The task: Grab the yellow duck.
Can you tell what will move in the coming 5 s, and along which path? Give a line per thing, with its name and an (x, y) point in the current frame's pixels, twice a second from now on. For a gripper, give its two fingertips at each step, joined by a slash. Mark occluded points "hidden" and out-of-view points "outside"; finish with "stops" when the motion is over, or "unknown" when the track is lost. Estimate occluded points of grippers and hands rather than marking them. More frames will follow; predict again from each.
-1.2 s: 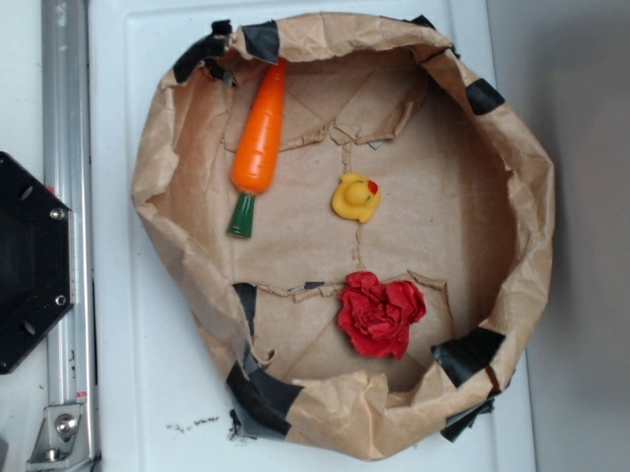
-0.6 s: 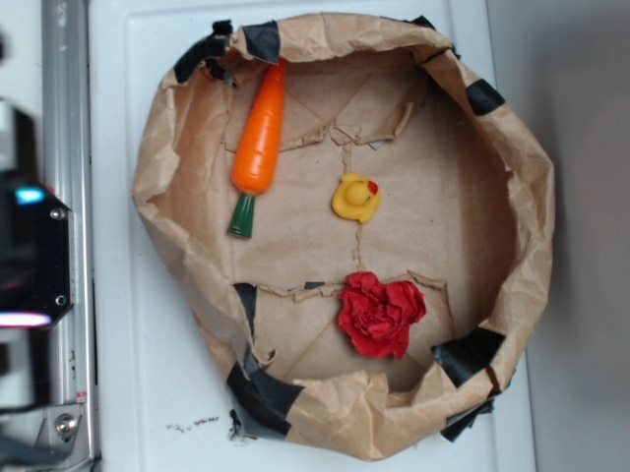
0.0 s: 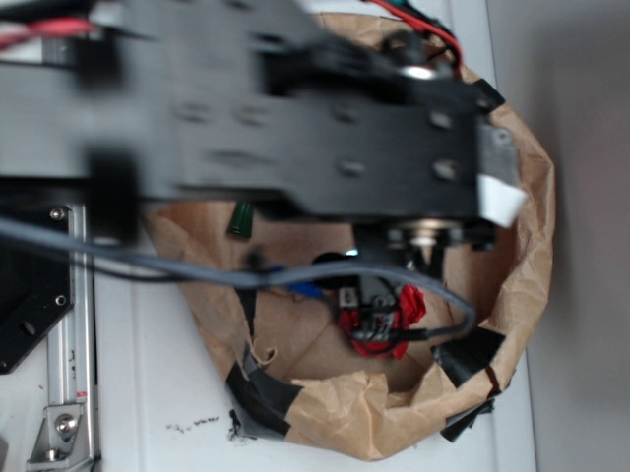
black robot gripper: (379, 202)/(379, 123) (379, 202)/(363, 135) (379, 202)/(346, 147) (377, 204)/(332, 157) (364, 204)/(315, 162) (363, 197)/(313, 158) (378, 190)/(325, 150) (384, 189)/(330, 152) (382, 197)/(330, 162) (374, 204)/(332, 175) (371, 203)/(335, 177)

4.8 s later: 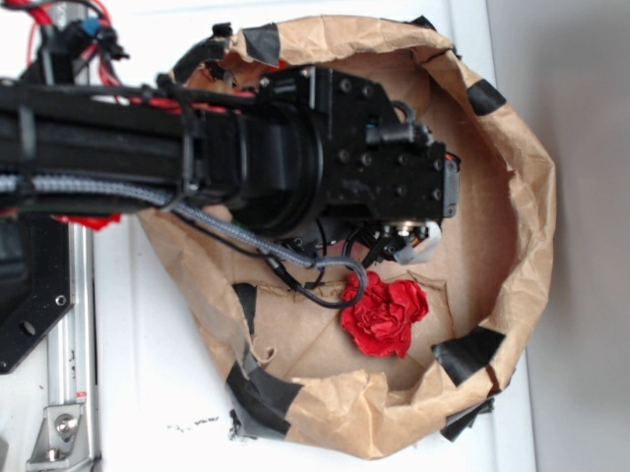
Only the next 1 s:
black robot gripper: (369, 208)/(333, 182) (373, 194)/(339, 170) (376, 179)/(345, 157)

